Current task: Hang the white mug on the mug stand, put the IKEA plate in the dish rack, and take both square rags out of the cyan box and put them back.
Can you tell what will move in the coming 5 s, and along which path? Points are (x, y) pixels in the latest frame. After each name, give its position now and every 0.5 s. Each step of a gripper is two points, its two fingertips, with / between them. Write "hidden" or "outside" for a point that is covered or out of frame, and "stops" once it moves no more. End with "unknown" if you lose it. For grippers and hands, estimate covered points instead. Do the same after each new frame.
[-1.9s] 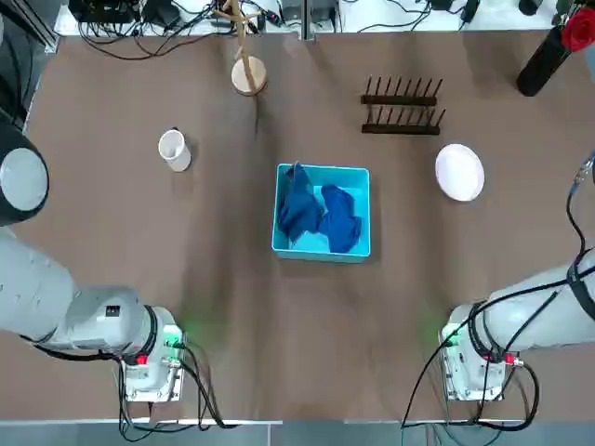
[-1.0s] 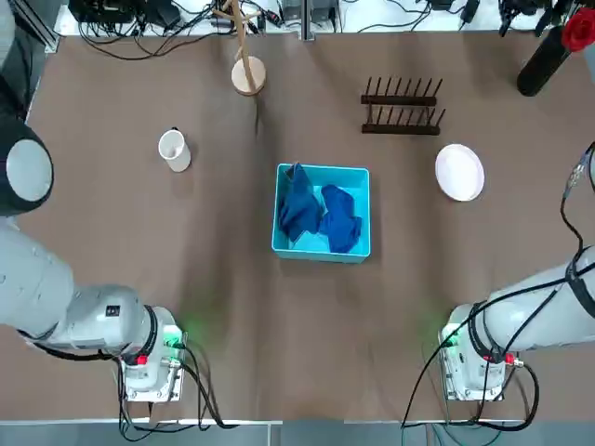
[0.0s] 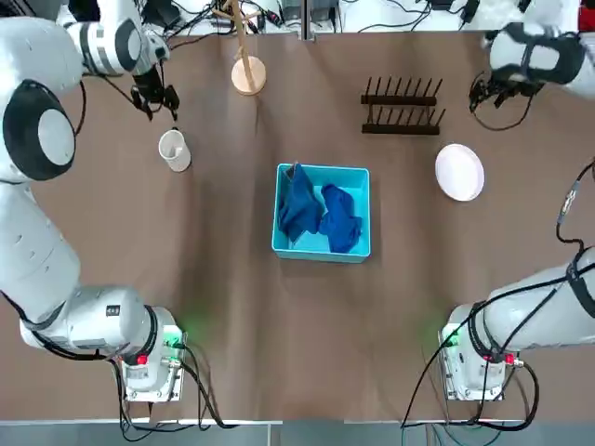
white mug: (175, 151) (176, 137) (177, 123) (181, 106) (191, 71) (202, 36) (208, 34) (211, 33) (215, 33) (218, 34) (224, 35)
pale pink plate: (459, 172) (459, 172) (459, 172) (459, 171) (460, 169) (461, 166) (467, 134) (467, 104) (457, 84) (456, 71) (461, 63)
left gripper: (151, 120)/(176, 120) (157, 116)/(174, 116) (163, 113)/(173, 111) (170, 102)/(174, 100) (182, 66)/(187, 63) (194, 30)/(199, 26) (200, 28)/(204, 23) (204, 27)/(208, 22) (208, 28)/(213, 23) (213, 28)/(218, 23) (209, 28)/(220, 16)
right gripper: (471, 111)/(496, 108) (470, 130)/(487, 128) (469, 148)/(479, 148) (469, 162)/(473, 164) (474, 157)/(478, 159) (479, 152)/(482, 155) (489, 120)/(492, 123) (491, 95)/(494, 98) (482, 66)/(485, 69) (473, 46)/(477, 49) (468, 35)/(473, 38)

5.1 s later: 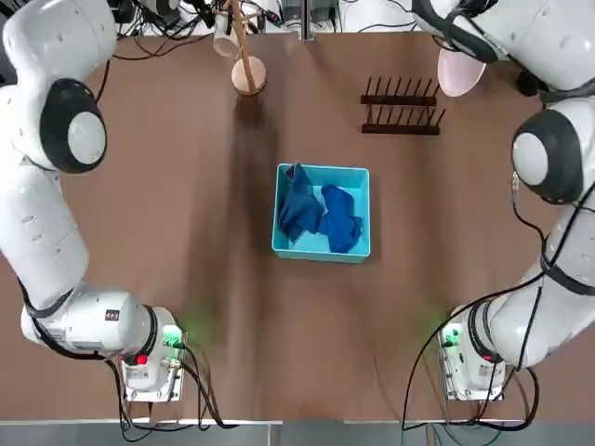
pale pink plate: (462, 61) (456, 68) (450, 74) (446, 79) (443, 85) (439, 93) stops
dark blue square rag: (299, 205) (299, 205) (299, 205) (299, 205) (299, 205) (299, 206) (300, 205) (287, 184) (250, 138) (201, 133) (175, 151)
left gripper: (207, 28)/(219, 13) (198, 48)/(205, 35) (239, 100)/(246, 89) (287, 156)/(296, 147) (305, 189)/(320, 184) (304, 192)/(317, 191) (302, 185)/(307, 184) (285, 154)/(290, 152) (244, 103)/(249, 101) (194, 98)/(199, 96) (165, 125)/(170, 123)
right gripper: (468, 33)/(472, 36) (460, 40)/(465, 43) (453, 48)/(457, 51) (448, 53)/(453, 56) (444, 60)/(449, 62) (440, 69)/(445, 71) (433, 71)/(446, 73) (417, 67)/(445, 69) (402, 59)/(432, 59) (369, 79)/(399, 85) (347, 145)/(375, 151)

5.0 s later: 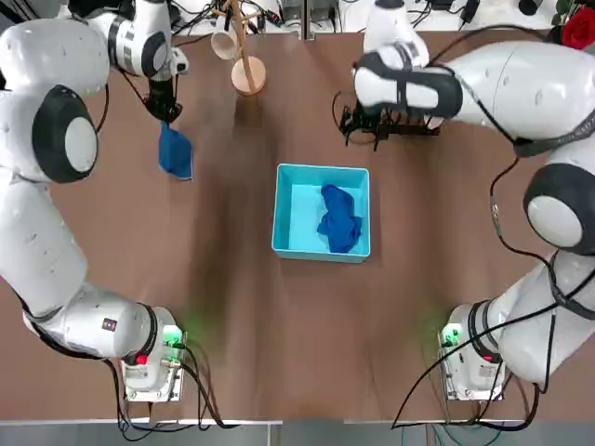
dark blue square rag: (175, 151) (145, 157) (121, 157) (143, 153) (175, 149) (192, 148) (142, 165) (99, 178) (129, 174) (176, 164) (175, 127)
bright blue square rag: (339, 219) (339, 219) (339, 219) (343, 208) (347, 195) (359, 178) (404, 147) (425, 141) (421, 156) (447, 163) (481, 165)
left gripper: (165, 125)/(170, 123) (131, 136)/(136, 134) (107, 140)/(111, 138) (132, 139)/(137, 137) (169, 138)/(174, 136) (188, 140)/(193, 138) (133, 155)/(137, 153) (86, 165)/(90, 164) (127, 154)/(132, 152) (173, 137)/(178, 135) (168, 103)/(173, 101)
right gripper: (347, 145)/(375, 151) (334, 180)/(361, 187) (326, 202)/(346, 208) (335, 190)/(349, 194) (348, 170)/(357, 173) (368, 148)/(373, 149) (414, 115)/(419, 116) (434, 110)/(439, 111) (429, 132)/(433, 134) (460, 141)/(465, 143) (492, 144)/(496, 147)

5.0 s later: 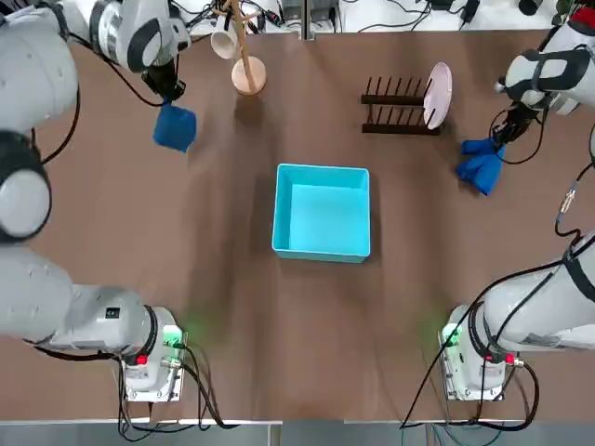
dark blue square rag: (175, 127) (213, 148) (257, 179) (294, 202) (295, 206) stops
bright blue square rag: (481, 165) (474, 167) (451, 171) (429, 177) (429, 152) (427, 139) (379, 164) (343, 198) (347, 208) (344, 219) (344, 219)
left gripper: (168, 103)/(173, 101) (207, 120)/(212, 119) (251, 152)/(256, 151) (286, 174)/(291, 173) (292, 181)/(297, 180) (283, 177)/(302, 177) (243, 107)/(266, 111) (190, 43)/(216, 43) outside outside outside
right gripper: (492, 144)/(496, 147) (470, 145)/(475, 147) (441, 149)/(446, 151) (421, 156)/(426, 157) (436, 124)/(441, 125) (432, 108)/(437, 110) (382, 131)/(387, 133) (345, 170)/(350, 172) (345, 181)/(351, 183) (338, 181)/(364, 189) (398, 115)/(426, 120)

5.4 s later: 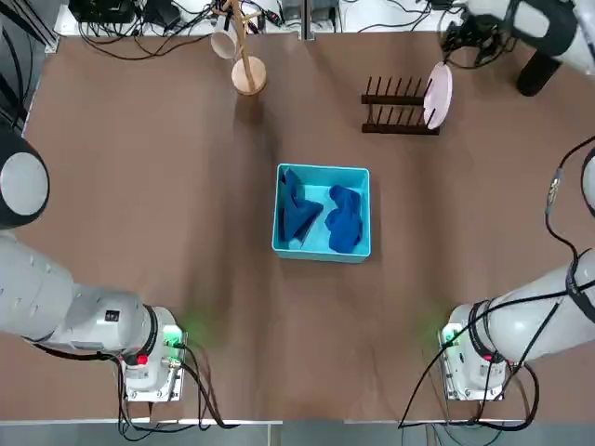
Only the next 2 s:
right gripper: (445, 61)/(476, 65) (516, 29)/(550, 30) (521, 22)/(555, 22) outside outside

